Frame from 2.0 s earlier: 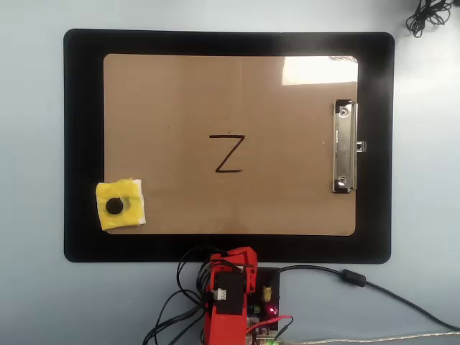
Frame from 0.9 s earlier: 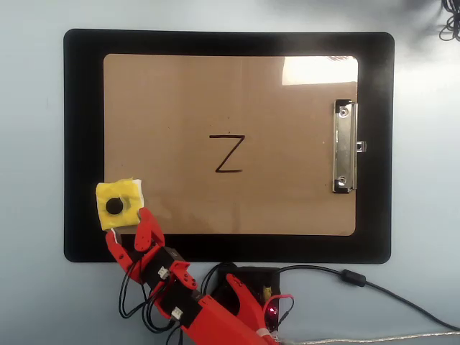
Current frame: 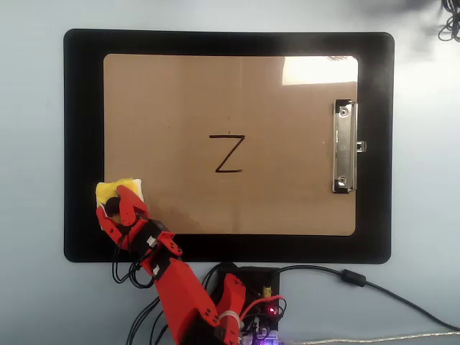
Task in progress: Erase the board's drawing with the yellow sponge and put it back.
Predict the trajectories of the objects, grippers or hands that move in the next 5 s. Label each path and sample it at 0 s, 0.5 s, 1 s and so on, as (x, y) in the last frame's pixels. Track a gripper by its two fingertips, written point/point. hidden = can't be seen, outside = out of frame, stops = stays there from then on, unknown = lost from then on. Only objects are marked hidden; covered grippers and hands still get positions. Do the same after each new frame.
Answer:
yellow sponge with black knob: (120, 204) (126, 195) (234, 188) (238, 172) (242, 155) (241, 150) (240, 145) (239, 140) (242, 188) (249, 151) (225, 183)
red robot gripper: (100, 207)/(119, 186) (110, 194)/(126, 180) (224, 175)/(244, 176) (229, 158)/(249, 160) (234, 142)/(253, 143) (234, 135)/(251, 136) (234, 128)/(249, 129) (234, 121)/(247, 121) (237, 169)/(250, 171) (245, 132)/(258, 133) (217, 166)/(231, 165)

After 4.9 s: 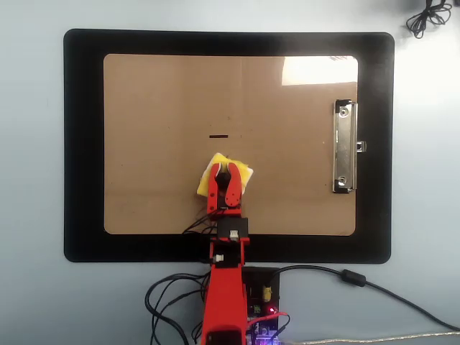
yellow sponge with black knob: (225, 181) (224, 190) (222, 127) (220, 175) (203, 135) (219, 198) (215, 156) (124, 206) (124, 198) stops
red robot gripper: (217, 164)/(231, 163) (216, 173)/(230, 172) (213, 108)/(227, 108) (210, 157)/(224, 156) (192, 117)/(206, 115) (211, 180)/(225, 180) (206, 138)/(221, 137) (106, 192)/(119, 183) (106, 183)/(119, 176) (101, 203)/(136, 186) (218, 234)/(231, 233)

